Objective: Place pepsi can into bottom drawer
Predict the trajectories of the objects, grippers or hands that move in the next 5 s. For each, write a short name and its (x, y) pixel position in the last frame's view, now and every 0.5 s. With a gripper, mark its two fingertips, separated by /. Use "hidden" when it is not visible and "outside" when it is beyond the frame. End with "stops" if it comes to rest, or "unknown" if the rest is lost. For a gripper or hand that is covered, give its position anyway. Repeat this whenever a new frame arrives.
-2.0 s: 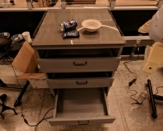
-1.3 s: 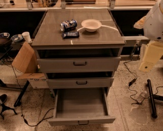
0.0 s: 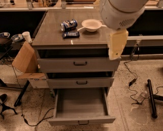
robot gripper with yellow fingers: (113, 59)/(94, 4) (104, 45)/(87, 2) (95, 39)/(81, 3) (89, 38)/(78, 6) (89, 37)/(77, 8) (88, 36)/(77, 10) (87, 36)/(76, 11) (82, 35)/(73, 12) (78, 36)/(70, 13) (77, 36)/(71, 13) (73, 35)/(71, 13)

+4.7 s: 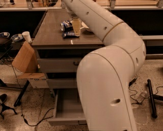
robot gripper with yellow fingers: (77, 36)/(72, 13) (72, 35)/(70, 13) (65, 35)/(67, 14) (60, 34)/(64, 14) (59, 33)/(63, 14) (57, 32)/(62, 14) (56, 30)/(62, 14) (55, 28)/(62, 15) (56, 27)/(63, 15) (56, 26)/(64, 15) (56, 27)/(64, 16)

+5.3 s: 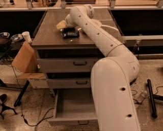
blue pepsi can: (68, 26) (68, 24) (68, 19) (72, 20) (75, 21) (78, 22) (78, 26) (80, 29) (80, 30) (83, 33) (86, 35)
robot gripper with yellow fingers: (57, 27)/(67, 20) (59, 24)/(68, 19) (59, 20)/(68, 15) (63, 20)/(72, 15) (67, 21)/(75, 15) (70, 23)/(78, 17) (72, 27)/(79, 20) (75, 32)/(82, 22) (75, 33)/(83, 22) (79, 37)/(86, 24) (82, 40)/(89, 26)

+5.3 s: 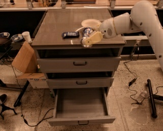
blue pepsi can: (87, 37) (91, 50) (95, 62) (96, 75) (96, 85) (93, 93) (92, 93) (91, 95) (92, 101) (92, 107) (91, 109)
robot gripper with yellow fingers: (84, 43)/(91, 27) (87, 57)/(94, 40) (91, 71)/(97, 53) (92, 84)/(97, 66) (91, 94)/(97, 77) (89, 100)/(95, 84) (87, 100)/(94, 85) (87, 101)/(93, 88) (88, 107)/(94, 94) (88, 113)/(95, 101) (86, 114)/(94, 105)

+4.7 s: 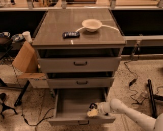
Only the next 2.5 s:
blue pepsi can: (92, 109) (90, 109) (87, 109) (86, 108) stops
robot gripper with yellow fingers: (88, 115)/(94, 104) (85, 113)/(92, 105) (82, 112)/(89, 105) (80, 111)/(88, 105) stops

